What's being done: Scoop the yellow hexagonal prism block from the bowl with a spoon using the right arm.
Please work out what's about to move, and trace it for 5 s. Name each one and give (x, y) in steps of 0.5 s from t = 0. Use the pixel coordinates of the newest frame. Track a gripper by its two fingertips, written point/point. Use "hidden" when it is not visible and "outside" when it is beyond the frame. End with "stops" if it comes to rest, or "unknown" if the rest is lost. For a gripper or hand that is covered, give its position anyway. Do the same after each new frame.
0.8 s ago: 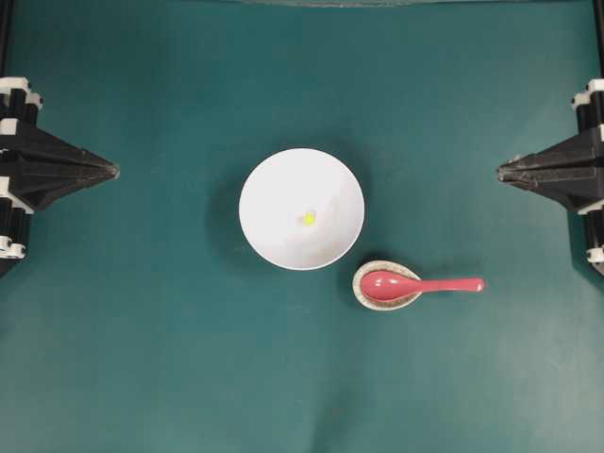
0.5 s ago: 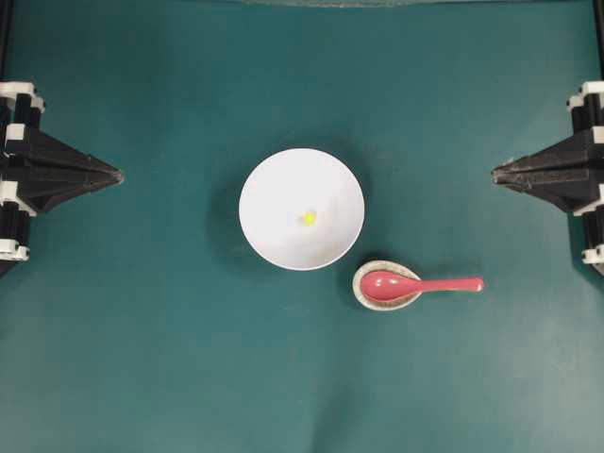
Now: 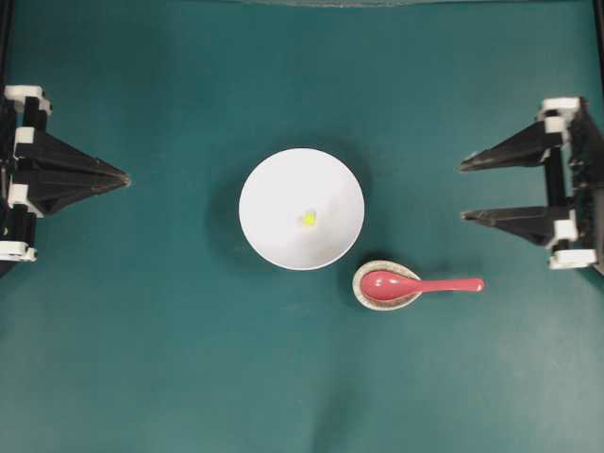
red spoon: (415, 285) (415, 285) (415, 285) (415, 285) (415, 285) (415, 285) (415, 286) (413, 284) (409, 256) (393, 217) (369, 208)
robot's right gripper: (474, 228)/(468, 154) (448, 256)/(442, 191) (446, 286)/(441, 227) (445, 303)/(440, 246) (441, 310)/(436, 254) (442, 311)/(437, 260) (442, 306)/(438, 264) (440, 301)/(437, 269) (440, 276)/(437, 242) (415, 229)/(415, 195) (391, 216)/(391, 184)

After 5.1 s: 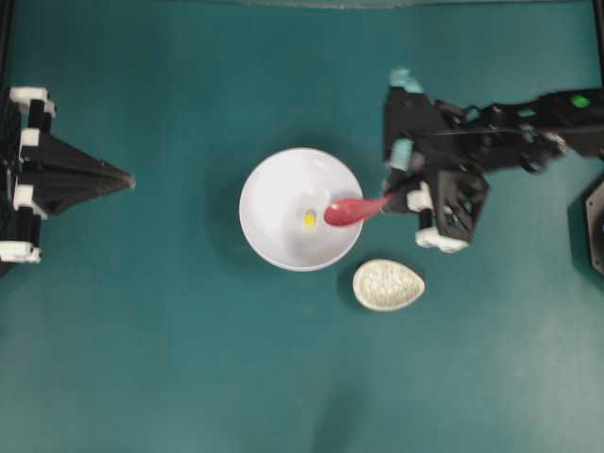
red spoon: (363, 208) (353, 210) (346, 212) (339, 207) (332, 203) (324, 199) (315, 202) (300, 205) (301, 192) (301, 179) (318, 139)
yellow hexagonal block: (310, 219) (310, 219) (307, 219) (298, 214) (288, 210) (278, 209) (269, 213) (258, 205) (256, 195) (255, 184) (275, 140)
robot's right gripper: (388, 218)/(387, 187) (375, 219)/(374, 188) (367, 220)/(366, 190) (363, 221)/(362, 192) (351, 215)/(351, 186) (338, 210)/(338, 180) (327, 213)/(328, 183) (313, 214)/(313, 184) (310, 208)/(309, 176) (317, 190)/(316, 155) (347, 153)/(348, 113)

